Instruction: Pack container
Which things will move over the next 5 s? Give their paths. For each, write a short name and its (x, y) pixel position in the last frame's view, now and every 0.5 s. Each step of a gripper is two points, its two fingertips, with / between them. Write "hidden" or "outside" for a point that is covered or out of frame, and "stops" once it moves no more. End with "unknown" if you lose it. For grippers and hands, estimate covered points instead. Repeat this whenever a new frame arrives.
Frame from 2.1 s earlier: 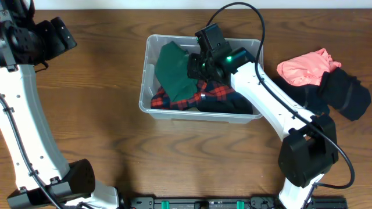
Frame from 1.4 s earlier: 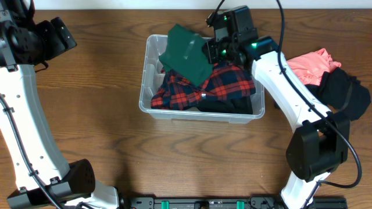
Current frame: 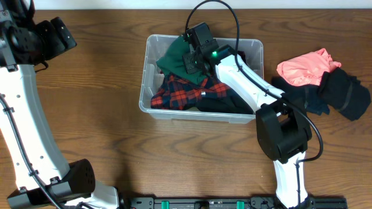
black rolled garment: (345, 93) (345, 93) (345, 93) (345, 93) (345, 93) (344, 93) (343, 93) (342, 92) (343, 79) (323, 53) (270, 41)
robot's right gripper: (191, 59)/(191, 59) (181, 52)/(200, 47) (234, 41)/(266, 42) (318, 66)/(345, 86) (327, 88)/(354, 104) (321, 86)/(349, 96) (316, 93)/(340, 99) (331, 96)/(332, 96) (336, 92)/(336, 92) (329, 51)/(329, 52) (256, 52)/(257, 52)

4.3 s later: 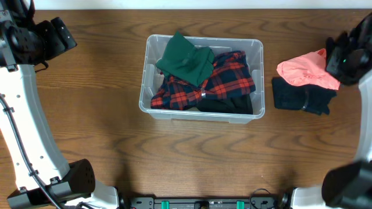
black rolled garment: (347, 60) (287, 42) (252, 49) (236, 56) (234, 58) (234, 60) stops
robot's right gripper: (339, 64)/(339, 64) (283, 49)/(283, 49) (239, 57)/(240, 57) (222, 59)/(241, 57) (225, 41)/(229, 40) (249, 42)/(249, 42) (246, 57)/(246, 57) (243, 59)/(246, 59) (224, 43)/(232, 43) (210, 54)/(214, 53) (207, 54)/(217, 53)

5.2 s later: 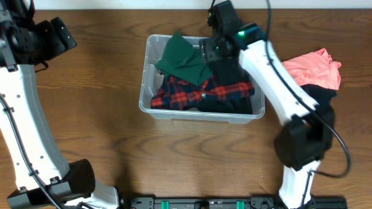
pink garment: (310, 69) (310, 69) (310, 69) (310, 69) (309, 70) (309, 70) (309, 64) (298, 46) (227, 56) (170, 67) (166, 78)
robot's right gripper: (204, 50)/(227, 47) (280, 31)/(314, 38) (296, 58)/(328, 63) (289, 74)/(315, 75) (287, 79)/(308, 78) (298, 78)/(298, 78) (306, 62)/(307, 62) (291, 46)/(291, 46) (204, 50)/(204, 50) (173, 62)/(173, 62) (168, 85)/(172, 75)

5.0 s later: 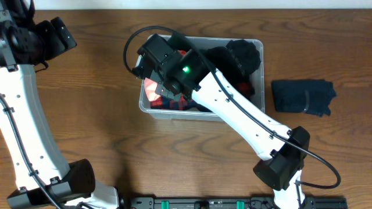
navy folded garment: (303, 97) (303, 97) (303, 97) (303, 97) (303, 97) (303, 97) (303, 97) (303, 97) (303, 97) (303, 97) (300, 85)
robot's right gripper: (169, 83)/(171, 77) (162, 85)/(170, 70) (179, 64)/(179, 64) (178, 72)/(178, 72) (180, 70)/(197, 55) (257, 62)/(289, 61) (284, 87)/(313, 92) (279, 89)/(304, 90) (276, 93)/(295, 92) (288, 93)/(288, 93) (295, 81)/(295, 81)

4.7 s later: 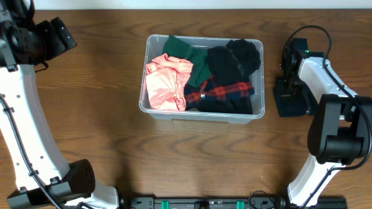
navy folded garment: (302, 97) (299, 75) (260, 70) (243, 79) (242, 82) (243, 83) (237, 88) (234, 91) stops
robot's right gripper: (290, 95)/(290, 95) (303, 62)/(303, 62) (265, 59)/(265, 59) (237, 67)/(238, 67) (245, 62)/(245, 62) (248, 67)/(248, 67) (208, 83)/(230, 72) (203, 79)/(225, 69) (216, 65)/(237, 57) (227, 77)/(233, 76) (228, 88)/(238, 85)

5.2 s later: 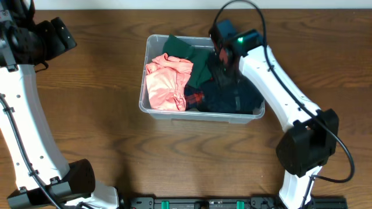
robot's left gripper: (31, 54)/(66, 37) (31, 54)/(66, 37) (31, 54)/(66, 37) (21, 56)/(58, 37) outside/(40, 78) (29, 105)/(72, 93) (67, 111)/(103, 105) (72, 112)/(107, 108) (81, 113)/(113, 108) (88, 115)/(118, 110) (94, 119)/(122, 114)
robot's right gripper: (224, 82)/(241, 76) (230, 50)/(263, 43) (274, 37)/(308, 39) stops

